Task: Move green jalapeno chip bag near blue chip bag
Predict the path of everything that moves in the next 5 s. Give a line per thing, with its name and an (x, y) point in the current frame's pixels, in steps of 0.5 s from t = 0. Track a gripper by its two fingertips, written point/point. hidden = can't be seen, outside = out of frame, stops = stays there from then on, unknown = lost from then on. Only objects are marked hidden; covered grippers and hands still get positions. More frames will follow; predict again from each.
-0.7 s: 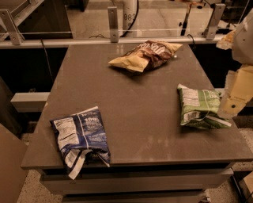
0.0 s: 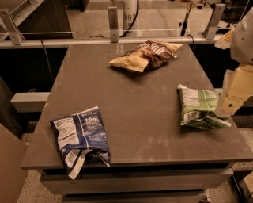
robot gripper: (221, 115)/(217, 45) (207, 118)/(202, 48) (202, 123)/(196, 54) (203, 130)/(196, 61) (209, 137)/(200, 69) (212, 141)/(204, 74) (214, 141)/(205, 76) (214, 140)/(204, 76) (216, 146)/(204, 83) (217, 153)/(204, 91) (217, 149)/(206, 95)

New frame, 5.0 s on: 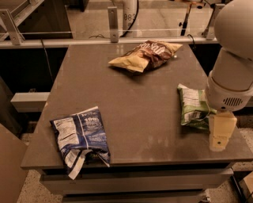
green jalapeno chip bag: (204, 108) (210, 116) (211, 114) (200, 106) (193, 103) (185, 99) (168, 87) (144, 84) (125, 86) (110, 93) (102, 102)
robot gripper: (217, 149)/(206, 95) (216, 136)/(209, 103) (213, 122)/(211, 111) (202, 108)/(201, 98) (196, 102)/(195, 93) (188, 99)/(188, 89) (172, 87)/(172, 78) (152, 85)/(152, 76) (135, 87)/(135, 78) (123, 93)/(122, 84) (115, 101)/(114, 92)

